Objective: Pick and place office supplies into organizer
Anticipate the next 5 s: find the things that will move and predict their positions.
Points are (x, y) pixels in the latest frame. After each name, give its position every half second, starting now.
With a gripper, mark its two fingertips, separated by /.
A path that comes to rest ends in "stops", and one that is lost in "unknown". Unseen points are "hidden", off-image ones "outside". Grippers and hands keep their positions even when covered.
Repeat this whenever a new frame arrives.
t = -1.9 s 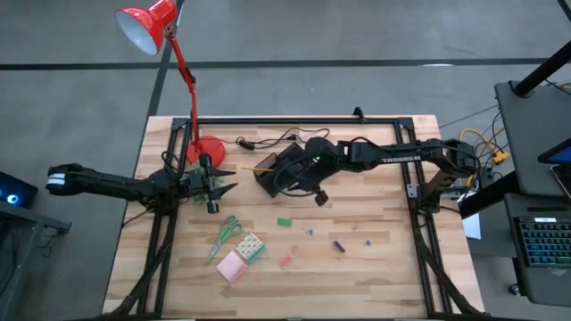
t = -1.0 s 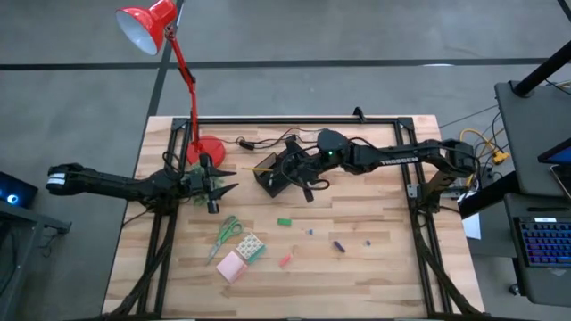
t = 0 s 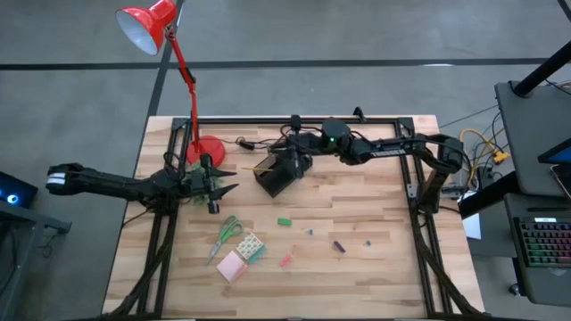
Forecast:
light blue pencil: (272, 150) (264, 149) (262, 153) (262, 157) (264, 161) (265, 163) (265, 164) (259, 169) stops
robot's right gripper: (268, 149)/(268, 149) (264, 149)/(264, 149) (262, 154)/(262, 154) (263, 158)/(263, 158) (265, 162)/(265, 161) (266, 162)/(266, 162) (266, 162)/(266, 162) (266, 162)/(266, 162) (266, 161)/(266, 156) (283, 169)/(282, 160) (304, 201)/(303, 193)

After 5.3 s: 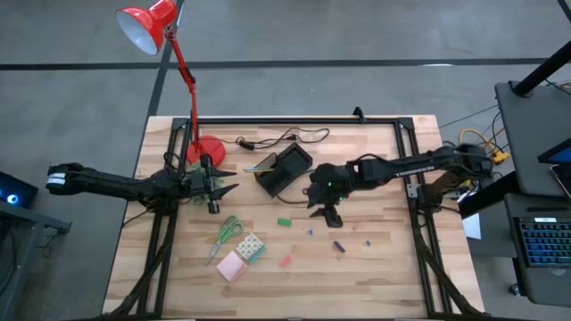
robot's right gripper: (311, 217)/(308, 210) (310, 232)/(307, 223) (311, 233)/(309, 223) (311, 233)/(311, 225) (312, 235)/(311, 227) (310, 236)/(310, 228) (312, 236)/(312, 229) (313, 234)/(313, 230) (313, 233)/(313, 231) (309, 234)/(309, 232) (300, 234)/(299, 232)

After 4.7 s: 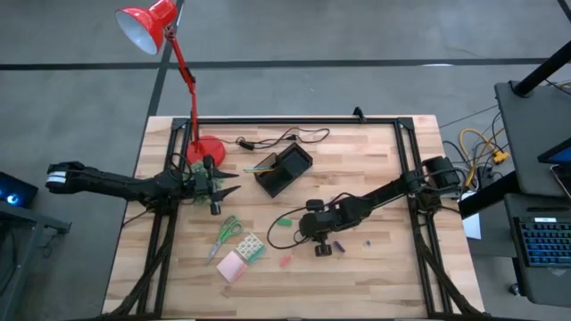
robot's right gripper: (306, 234)/(306, 232) (294, 229)/(293, 226) (284, 206)/(284, 203) (281, 183)/(281, 181) (277, 188)/(276, 185) (281, 187)/(280, 184) (281, 179)/(280, 176) stops

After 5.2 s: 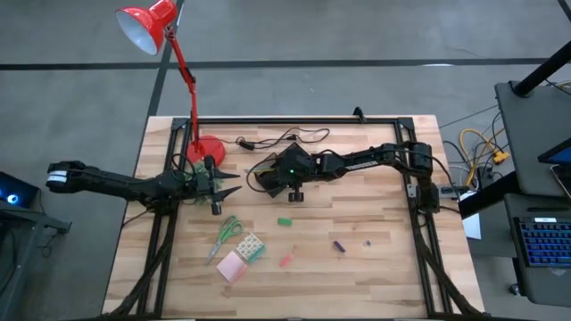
robot's right gripper: (283, 179)/(283, 176) (283, 179)/(283, 176) (283, 180)/(283, 175) (282, 179)/(282, 175) (283, 183)/(283, 178) (288, 198)/(288, 194) (308, 207)/(309, 204) (328, 221)/(329, 217) (335, 219)/(338, 215) (335, 232)/(340, 226) (330, 250)/(334, 244)

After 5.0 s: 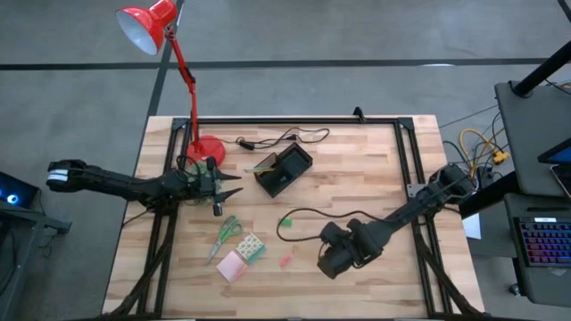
robot's right gripper: (330, 250)/(335, 244) (335, 249)/(341, 242) (336, 249)/(342, 242) (337, 249)/(343, 242) (338, 248)/(341, 244) (339, 246)/(339, 246) (334, 245)/(334, 244) (312, 230)/(312, 229) (289, 201)/(289, 200) (283, 182)/(283, 181) (282, 180)/(281, 180)

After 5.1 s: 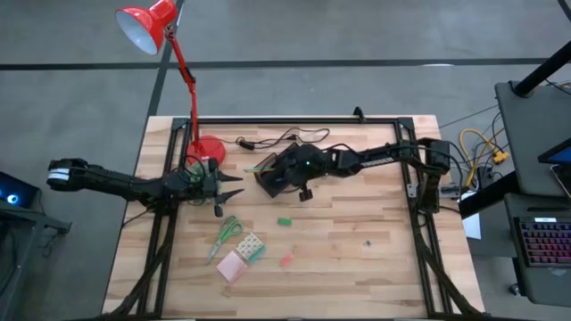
robot's right gripper: (281, 179)/(281, 178) (279, 179)/(279, 178) (276, 177)/(276, 176) (277, 178)/(277, 177) (276, 179)/(276, 179) (278, 181)/(278, 178) (279, 182)/(278, 177) (277, 180)/(276, 171) (276, 179)/(276, 171) (274, 187)/(274, 180) (273, 203)/(272, 196)

